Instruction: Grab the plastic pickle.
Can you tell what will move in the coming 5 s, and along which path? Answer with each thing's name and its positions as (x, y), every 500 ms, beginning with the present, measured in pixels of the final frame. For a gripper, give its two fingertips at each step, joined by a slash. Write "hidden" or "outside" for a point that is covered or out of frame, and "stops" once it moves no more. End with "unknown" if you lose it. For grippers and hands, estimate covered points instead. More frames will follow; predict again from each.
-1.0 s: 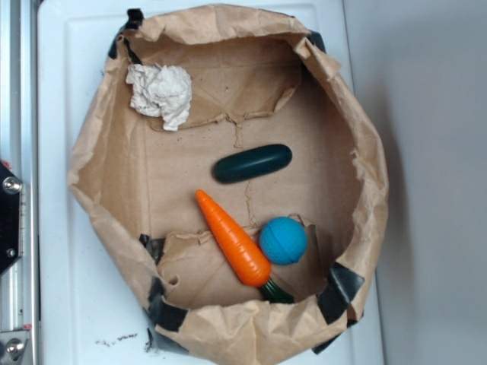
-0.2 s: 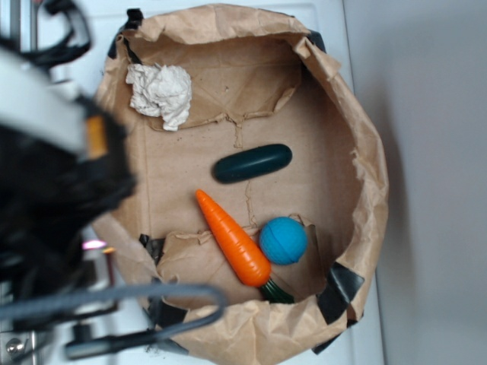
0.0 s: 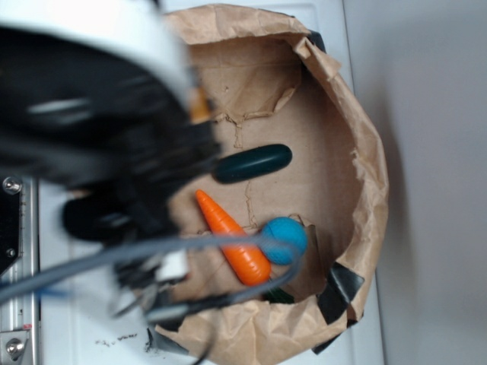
black robot gripper: (166, 255)/(152, 137) (228, 229)/(218, 124) (240, 224)/(231, 122) (254, 215)/(243, 125) (268, 205)/(255, 128) (282, 203)/(268, 129) (281, 186)/(272, 144) (276, 183)/(269, 150) (272, 180)/(267, 156) (268, 181)/(261, 142) (266, 202)/(256, 128)

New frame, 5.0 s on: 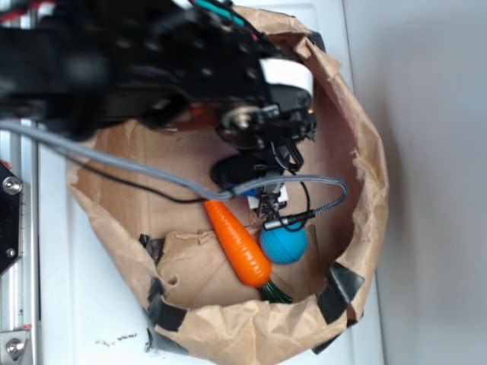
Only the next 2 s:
dark green plastic pickle: (250, 167) (250, 166) (250, 165) (247, 165) (237, 181)
black robot gripper: (266, 202)/(256, 128) (271, 203)/(258, 135) (267, 182)/(259, 145) (264, 180)/(257, 146) (262, 196)/(255, 159)

